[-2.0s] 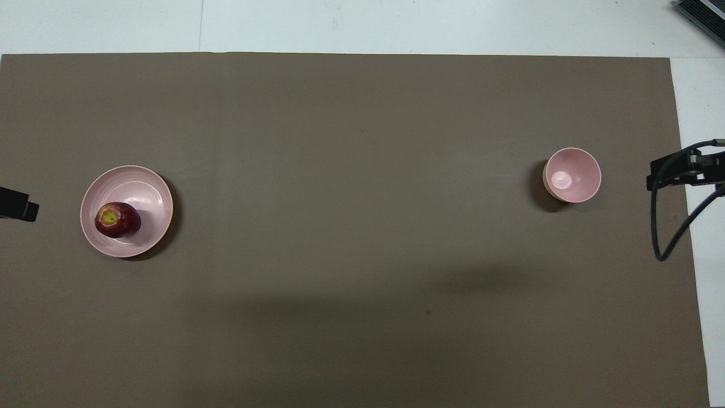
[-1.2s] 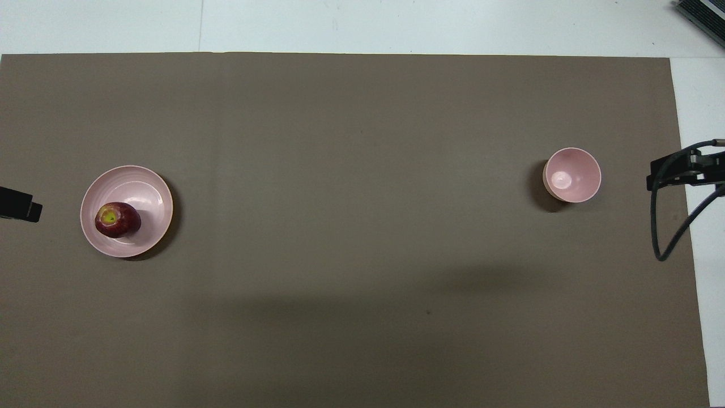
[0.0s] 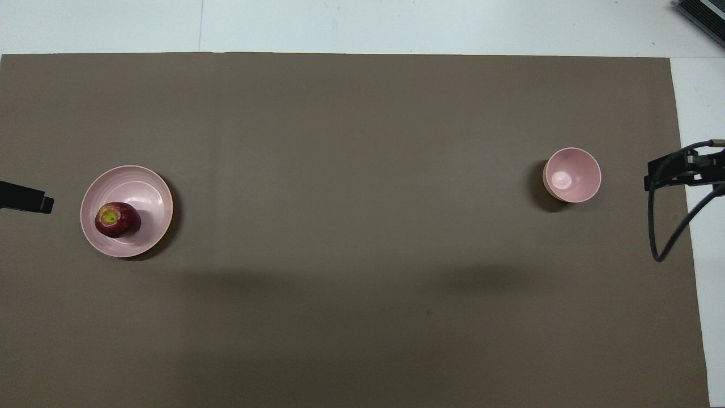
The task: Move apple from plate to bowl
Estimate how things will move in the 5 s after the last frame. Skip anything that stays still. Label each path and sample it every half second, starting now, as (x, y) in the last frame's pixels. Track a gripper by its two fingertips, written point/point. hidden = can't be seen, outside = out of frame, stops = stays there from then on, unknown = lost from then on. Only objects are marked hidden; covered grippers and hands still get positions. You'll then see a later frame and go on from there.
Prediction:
red apple: (118, 220) (118, 220) (118, 220) (118, 220) (118, 220) (118, 219) (117, 212) (123, 198) (154, 190) (205, 192) (278, 205)
robot's left gripper: (45, 205)/outside (76, 204)/(21, 199) (100, 210)/(52, 206) (121, 209)/(77, 205) (135, 214)/(93, 211) (134, 216)/(100, 213) (133, 209)/(100, 205) (137, 196)/(103, 190) (167, 186)/(134, 182) (217, 184)/(188, 182) (293, 196)/(265, 198)
robot's right gripper: (714, 189)/(650, 184) (713, 196)/(648, 191) (709, 202)/(645, 196) (708, 202)/(645, 196) (709, 202)/(646, 196) (710, 202)/(647, 196) (708, 202)/(645, 196) (706, 203)/(644, 197) (687, 215)/(627, 203) (624, 232)/(576, 204) (552, 219)/(519, 177)

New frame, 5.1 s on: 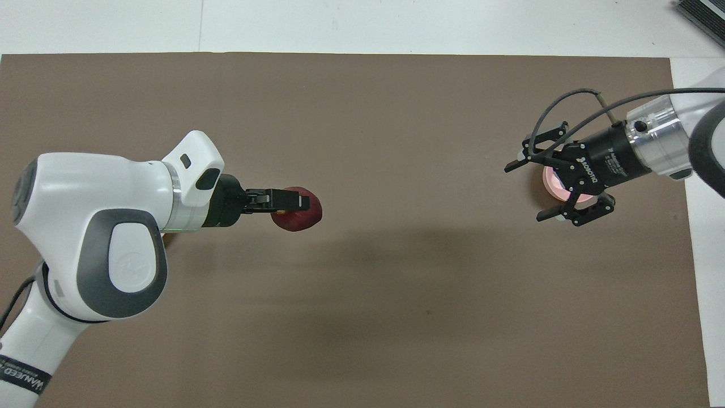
red apple: (296, 209) (338, 218) (353, 222) (360, 224) (360, 224) (360, 223) (360, 222) (359, 220) (360, 218) stops
robot's left gripper: (308, 200)/(280, 203) (349, 209)/(319, 212) (371, 215)/(341, 218) (373, 215)/(343, 218) (373, 214)/(343, 219) (373, 214)/(343, 219) (372, 212)/(343, 217) (371, 210)/(341, 215) (372, 209)/(339, 214) (372, 206)/(333, 209) (326, 214)/(283, 209)
robot's right gripper: (535, 214)/(506, 170) (496, 197)/(477, 147) (451, 187)/(441, 136) (423, 205)/(414, 157) (390, 228)/(381, 181) (382, 244)/(376, 196) (367, 248)/(364, 200) (362, 240)/(361, 201) (362, 239)/(361, 200) stops

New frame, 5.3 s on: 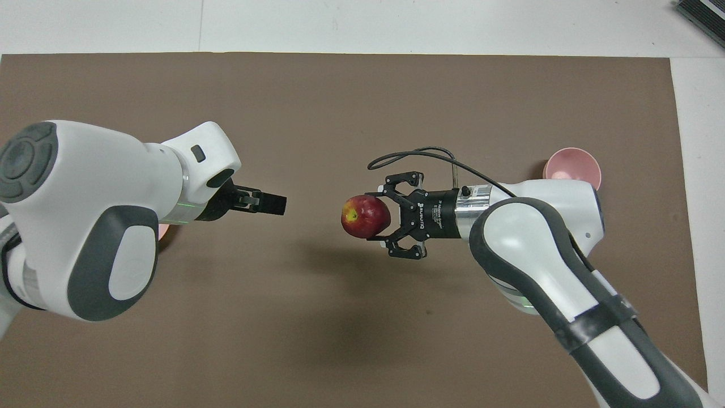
red apple: (366, 216) (402, 204) (451, 189) (502, 181) (569, 169) (576, 175) (570, 180) stops
robot's left gripper: (284, 204)/(239, 196) (218, 185)/(167, 176) (139, 173)/(82, 161) (44, 185)/outside (43, 179)/outside (51, 182)/outside (42, 195)/outside stops
robot's right gripper: (369, 235)/(367, 197) (405, 220)/(399, 184) (463, 201)/(446, 168) (513, 188)/(485, 166) (592, 161)/(556, 153) (599, 169)/(566, 163) (596, 175)/(561, 169) (626, 168)/(581, 166) (665, 183)/(612, 178) (679, 204)/(620, 199) (689, 205)/(631, 200)

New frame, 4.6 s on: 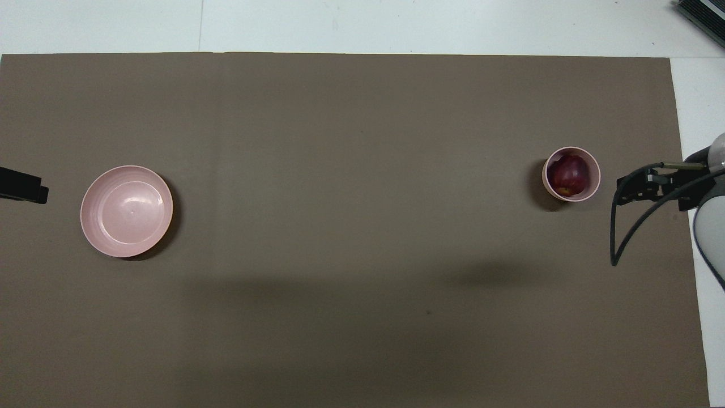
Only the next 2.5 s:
robot's right gripper: (679, 204)/(621, 199) (689, 205)/(631, 200) (688, 209)/(627, 206) (691, 211)/(632, 207) (707, 213)/(647, 207) unknown

